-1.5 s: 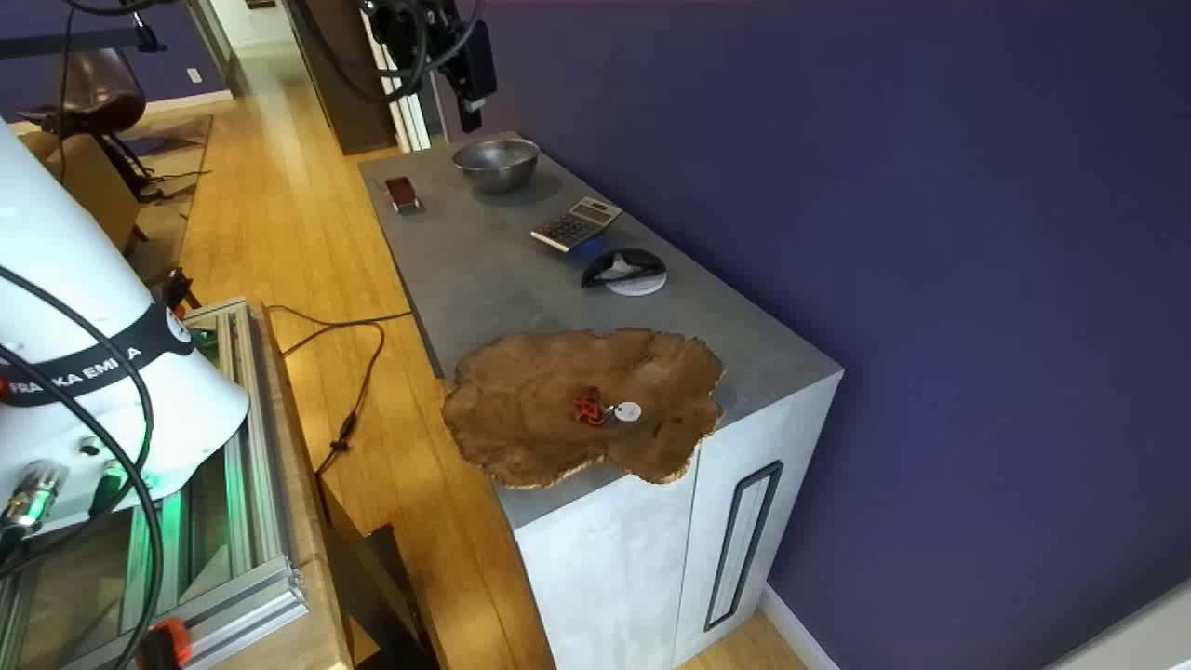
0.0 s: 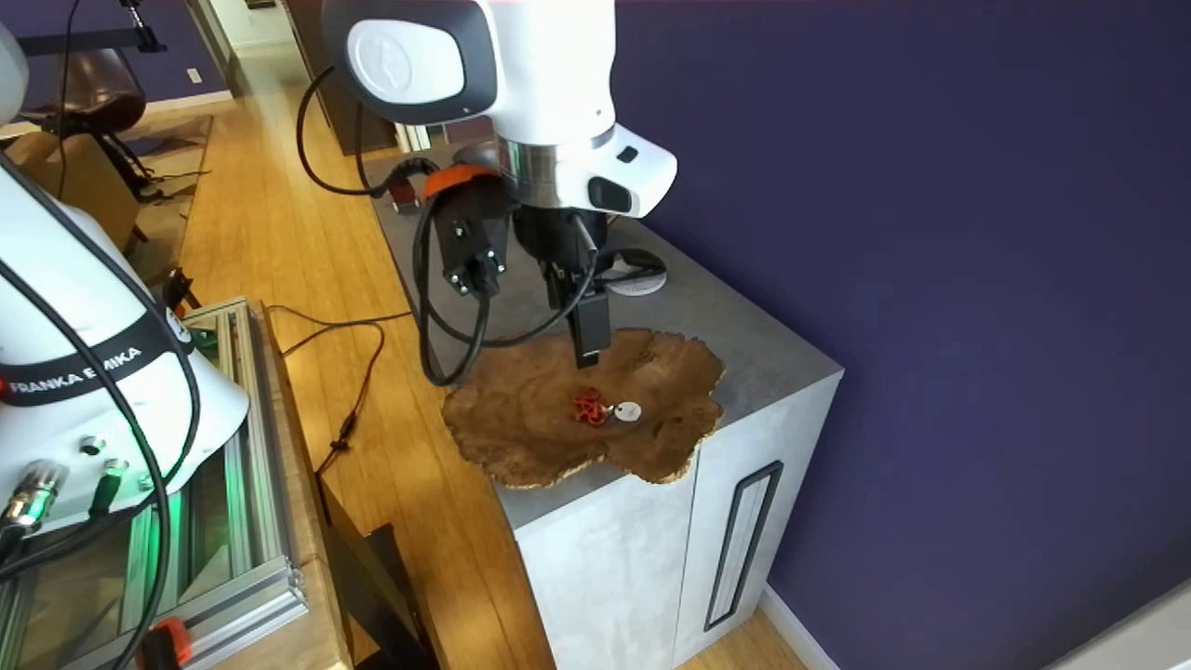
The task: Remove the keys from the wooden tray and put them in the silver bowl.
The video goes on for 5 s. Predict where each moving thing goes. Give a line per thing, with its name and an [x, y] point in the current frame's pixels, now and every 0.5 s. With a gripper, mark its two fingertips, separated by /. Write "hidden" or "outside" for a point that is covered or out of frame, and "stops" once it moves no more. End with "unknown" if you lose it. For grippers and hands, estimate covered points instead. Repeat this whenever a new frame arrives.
red keys with white tag: [605, 408] [605, 408] [605, 408] [605, 408] [602, 406] [562, 372] [518, 333] [478, 294] [460, 258] [436, 227] [410, 215]
gripper: [588, 364]/[562, 311] [602, 409]/[581, 356] [609, 424]/[585, 370] [617, 433]/[594, 385] [604, 415]/[597, 400] [606, 409]/[605, 407] [583, 360]/[581, 359] [463, 278]/[461, 277] [459, 267]/[457, 266] [411, 194]/[408, 194] [389, 188]/[386, 188]

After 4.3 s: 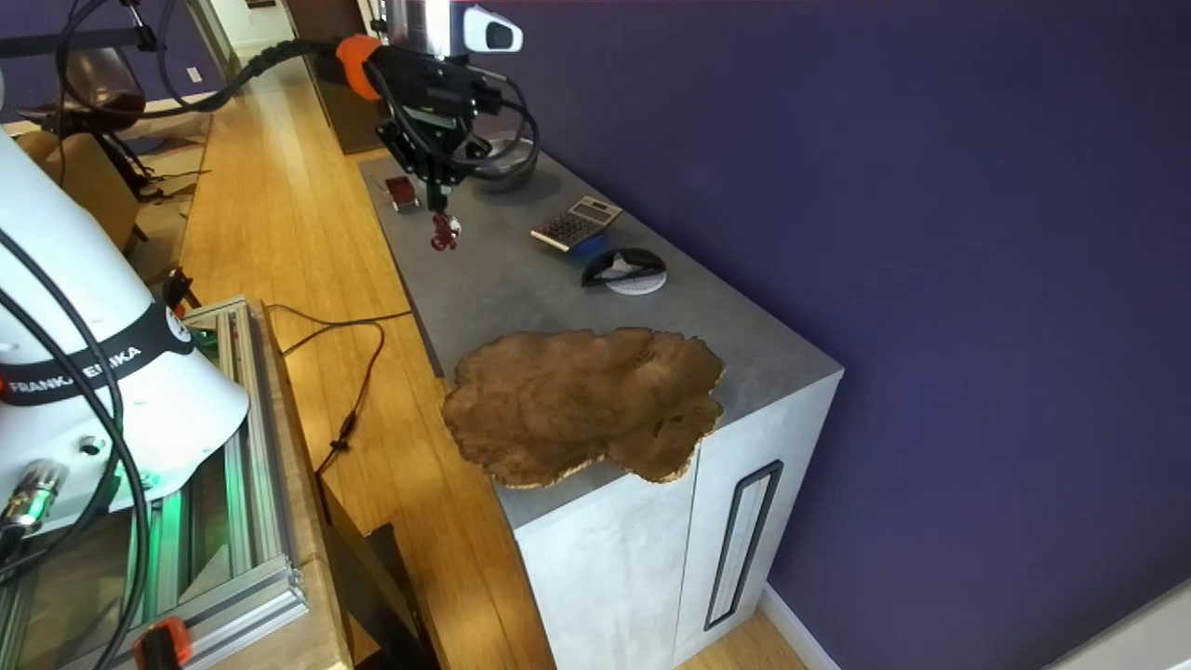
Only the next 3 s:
red keys with white tag: [445, 231] [419, 219] [397, 201] [403, 146] [415, 106] [442, 104] [458, 102]
gripper: [440, 210]/[438, 210] [382, 187]/[380, 186] [392, 183]/[390, 183] [402, 111]/[401, 111] [407, 89]/[406, 89] [429, 84]/[428, 85] [460, 102]/[459, 103]

